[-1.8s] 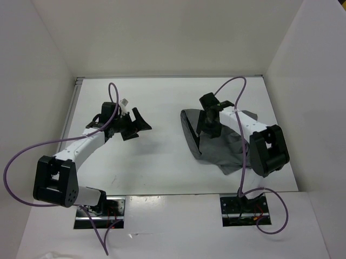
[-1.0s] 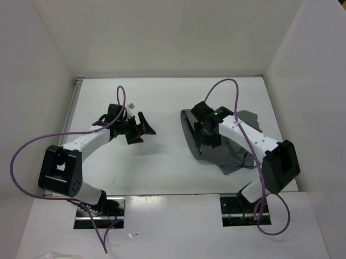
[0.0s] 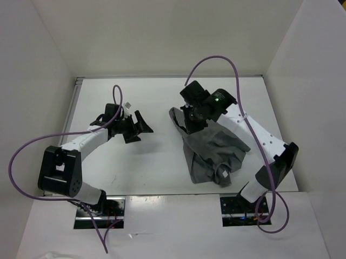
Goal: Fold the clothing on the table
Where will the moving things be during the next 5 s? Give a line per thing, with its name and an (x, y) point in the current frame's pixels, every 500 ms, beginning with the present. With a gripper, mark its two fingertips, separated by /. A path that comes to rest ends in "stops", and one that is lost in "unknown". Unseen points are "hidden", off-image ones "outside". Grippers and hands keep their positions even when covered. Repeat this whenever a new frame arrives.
grey pleated skirt: (211, 148) (206, 147) (201, 147) (198, 140) (196, 137) (197, 137) (197, 137) (197, 137) (198, 137) (192, 134) (186, 133)
robot's left gripper: (141, 138)/(152, 131) (130, 132)/(141, 123) (127, 130)/(137, 120) (143, 120)/(156, 119) (187, 139)/(196, 150) (202, 137)/(208, 147) (204, 137)/(207, 143) (202, 138)/(207, 146) (205, 141)/(205, 141) (176, 105)/(176, 105) (144, 112)/(144, 112)
robot's right gripper: (188, 133)/(188, 133) (202, 117)/(202, 117) (193, 84)/(193, 84) (196, 86)/(204, 88) (236, 92)/(245, 97) (243, 92)/(252, 98) (241, 92)/(250, 98) (239, 92)/(248, 98) (237, 96)/(246, 102) (228, 102)/(237, 108) (205, 111)/(212, 114)

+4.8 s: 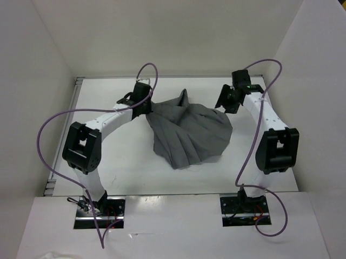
grey pleated skirt: (188, 131) (183, 135) (178, 137) (173, 137) (172, 137) (171, 137) (172, 138) (173, 139) (177, 142) stops
robot's left gripper: (148, 109)/(148, 109) (138, 111)/(138, 111) (138, 109)/(138, 109) (136, 105)/(136, 105) (135, 104)/(135, 104) (135, 104)/(135, 104) (140, 103)/(143, 102) (129, 104)/(139, 99) (147, 110)/(154, 109) (156, 111)/(156, 111) (155, 111)/(155, 111)
robot's right gripper: (216, 107)/(224, 111) (201, 122)/(201, 122) (201, 147)/(203, 147) (195, 98)/(200, 99) (189, 108)/(193, 109) (191, 116)/(191, 116) (207, 113)/(208, 114) (207, 100)/(211, 102) (207, 105)/(211, 107) (208, 110)/(212, 112) (208, 118)/(212, 120)

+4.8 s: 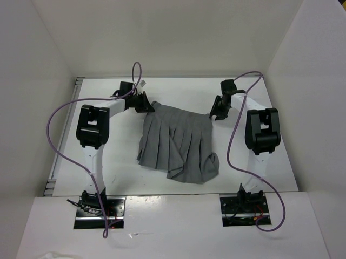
grey pleated skirt: (178, 143) (179, 140) (187, 80) (182, 55) (172, 100) (180, 86) (181, 82) (162, 103) (158, 119) (160, 101) (184, 98)
robot's left gripper: (154, 111)/(154, 111) (154, 112)/(154, 112) (152, 88)/(152, 88) (143, 57)/(143, 57) (143, 80)/(143, 80) (135, 68)/(135, 68) (139, 62)/(139, 62) (144, 87)/(144, 87) (144, 76)/(144, 76) (147, 77)/(147, 77) (142, 69)/(142, 69)
robot's right gripper: (210, 117)/(215, 119) (207, 119)/(208, 119) (213, 79)/(213, 79) (220, 51)/(220, 51) (214, 81)/(214, 81) (231, 64)/(231, 64) (227, 61)/(227, 61) (193, 101)/(193, 101) (209, 76)/(209, 76) (222, 73)/(222, 73) (224, 69)/(224, 69)

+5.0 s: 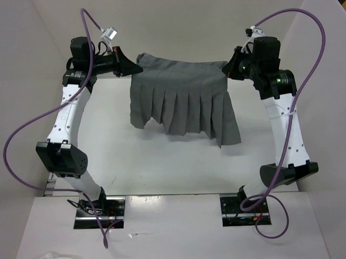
grey pleated skirt: (184, 98) (182, 92) (182, 116) (174, 128) (174, 104) (181, 108) (188, 116) (180, 134) (208, 147) stops
robot's left gripper: (142, 68)/(142, 68) (143, 73)/(143, 73) (133, 80)/(133, 80) (148, 94)/(148, 94) (153, 67)/(153, 67) (153, 82)/(153, 82) (146, 87)/(146, 87) (134, 97)/(135, 97) (147, 105)/(149, 103) (170, 99)/(176, 97) (180, 107)/(187, 108)
robot's right gripper: (224, 69)/(224, 69) (223, 74)/(223, 74) (240, 81)/(240, 81) (210, 98)/(210, 98) (211, 86)/(211, 86) (207, 101)/(207, 101) (219, 89)/(219, 89) (225, 98)/(225, 98) (207, 100)/(207, 100) (221, 99)/(221, 99) (232, 101)/(232, 101)

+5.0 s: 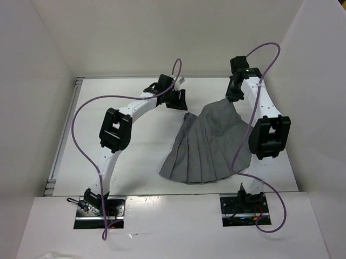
grey pleated skirt: (210, 145) (210, 146) (206, 131) (204, 121) (200, 118) (184, 141) (184, 133) (185, 129) (188, 137) (189, 146) (187, 156)
robot's left gripper: (180, 108)/(187, 109) (187, 116)/(190, 116) (179, 102)/(179, 102) (167, 67)/(167, 67) (145, 91)/(145, 91) (148, 89)/(148, 89) (152, 95)/(152, 95) (152, 96)/(152, 96) (148, 96)/(148, 96) (151, 123)/(151, 123) (146, 144)/(151, 143)
robot's right gripper: (232, 101)/(232, 101) (231, 104)/(231, 104) (233, 99)/(233, 99) (234, 80)/(234, 80) (244, 95)/(244, 95) (217, 94)/(217, 94) (207, 102)/(207, 102) (211, 93)/(211, 93) (216, 100)/(216, 100) (219, 118)/(219, 118) (214, 152)/(222, 155)

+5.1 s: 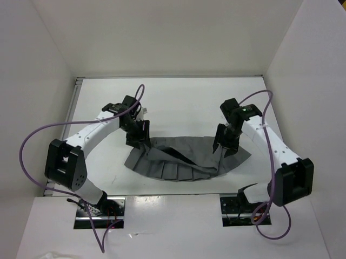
grey pleated skirt: (187, 158) (187, 158) (183, 155) (181, 138) (181, 135) (181, 135) (182, 135) (182, 135) (183, 135) (181, 133) (179, 131)
robot's left gripper: (140, 147)/(150, 146) (151, 134)/(151, 134) (152, 142)/(152, 142) (142, 120)/(152, 117) (142, 124)/(151, 120) (142, 128)/(151, 125) (149, 130)/(149, 130) (150, 131)/(152, 130) (150, 128)/(155, 126) (151, 123)/(151, 123) (144, 115)/(145, 114)
robot's right gripper: (214, 152)/(224, 156) (213, 142)/(213, 142) (211, 153)/(211, 153) (206, 126)/(208, 127) (205, 122)/(208, 123) (207, 122)/(211, 123) (214, 119)/(219, 121) (223, 125)/(227, 127) (220, 130)/(224, 131) stops

